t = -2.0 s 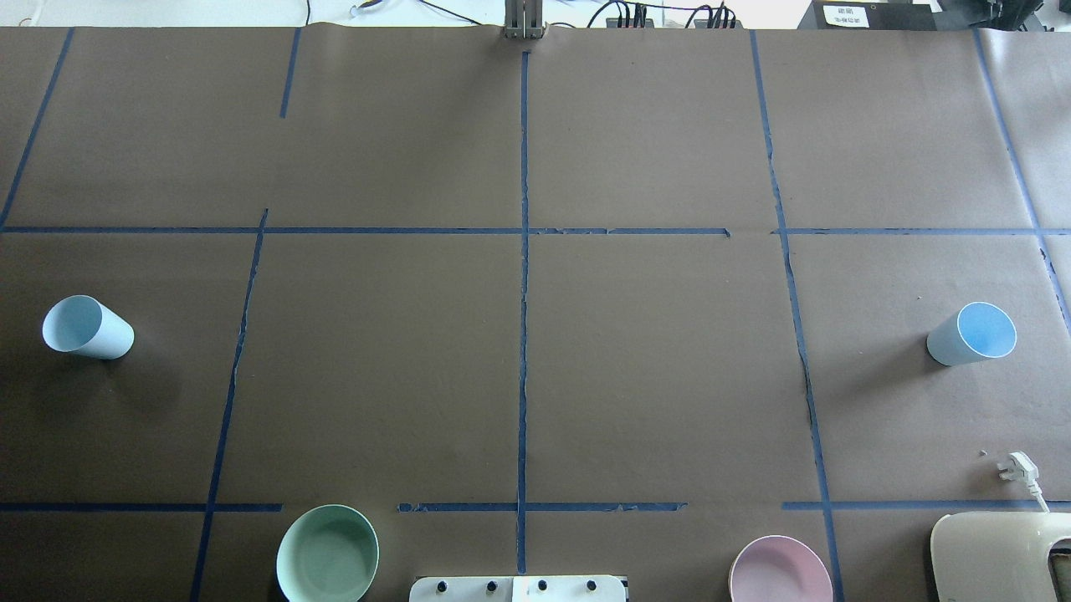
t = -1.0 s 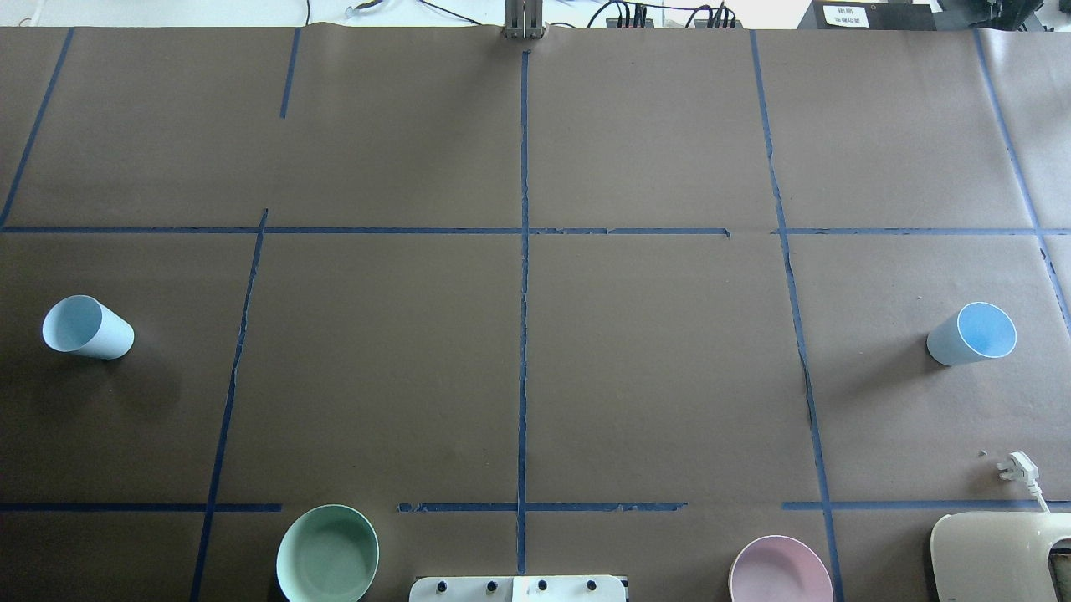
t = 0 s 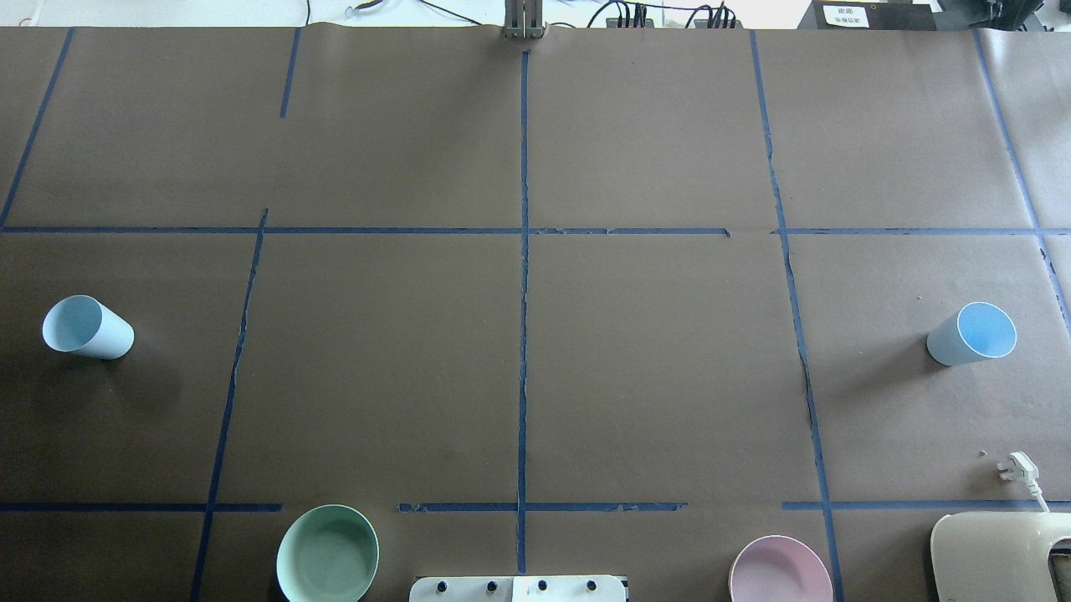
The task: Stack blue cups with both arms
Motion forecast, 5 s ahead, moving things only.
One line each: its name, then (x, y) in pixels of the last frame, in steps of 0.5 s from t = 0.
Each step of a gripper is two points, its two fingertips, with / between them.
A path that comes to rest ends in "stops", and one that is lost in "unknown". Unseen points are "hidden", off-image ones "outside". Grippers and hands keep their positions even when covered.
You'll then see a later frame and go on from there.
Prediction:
light blue cup: (87, 328) (87, 328) (87, 328) (87, 328) (190, 312) (348, 288) (465, 280) (524, 294) (533, 298) (522, 298) (519, 298)
robot's left gripper: outside outside/(10, 304) (0, 318)/(62, 322) (37, 321)/(95, 326) (87, 317)/(97, 318) (288, 263)/(291, 262) (469, 293)/(472, 293) (512, 302)/(515, 302) (507, 304)/(509, 304) (495, 307)/(499, 307) (465, 299)/(507, 293)

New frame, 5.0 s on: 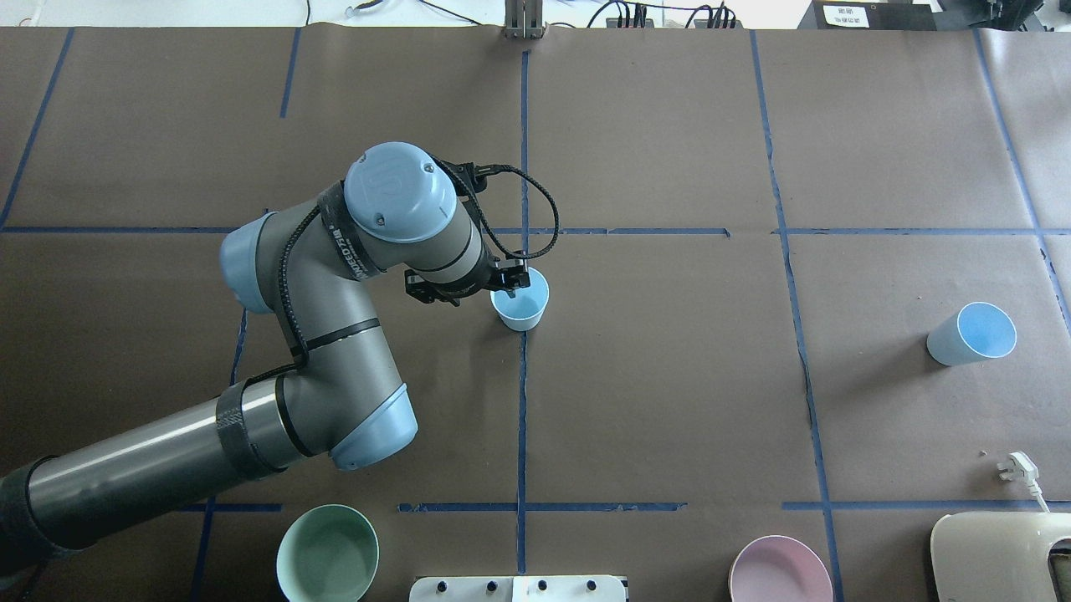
blue cup: (972, 334) (972, 334) (972, 334) (972, 334) (965, 330) (890, 282) (745, 269) (599, 256) (519, 260) (517, 279) (518, 282)
robot's left gripper: (463, 298)/(508, 291) (417, 272)/(486, 258) (399, 263)/(469, 248) (395, 255)/(465, 239) (382, 237)/(453, 220) (338, 207)/(407, 186) (260, 201)/(326, 188) (243, 200)/(308, 190) stops
robot's right gripper: outside (1035, 307)/outside (994, 331)/(1049, 329) (977, 340)/(1030, 337) (976, 338)/(991, 337) (913, 287)/(915, 287) (725, 233)/(727, 233) (575, 242)/(577, 243) (544, 269)/(546, 269) (543, 284)/(545, 284) (544, 284)/(546, 284)

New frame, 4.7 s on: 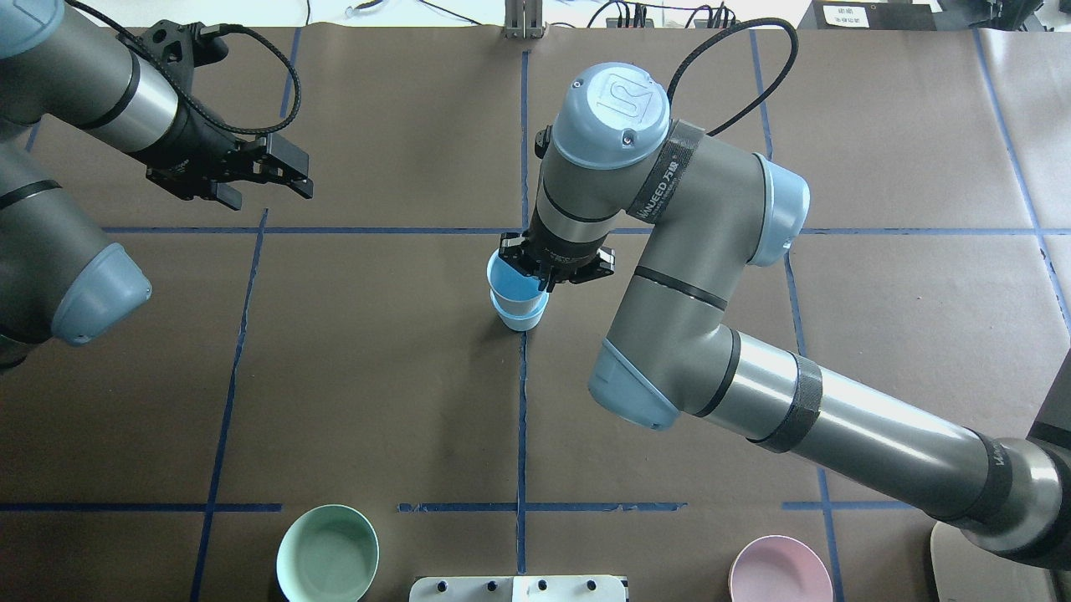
robot's left gripper: (244, 203)/(310, 192) (244, 202)/(309, 192) (244, 202)/(309, 192) (173, 212)/(237, 215) outside/(25, 191) outside outside outside outside outside outside
robot's right gripper: (543, 285)/(546, 285) (544, 283)/(546, 283) (532, 280)/(561, 284) (606, 242)/(676, 252) (839, 221)/(905, 217) (1063, 217)/outside outside outside stops

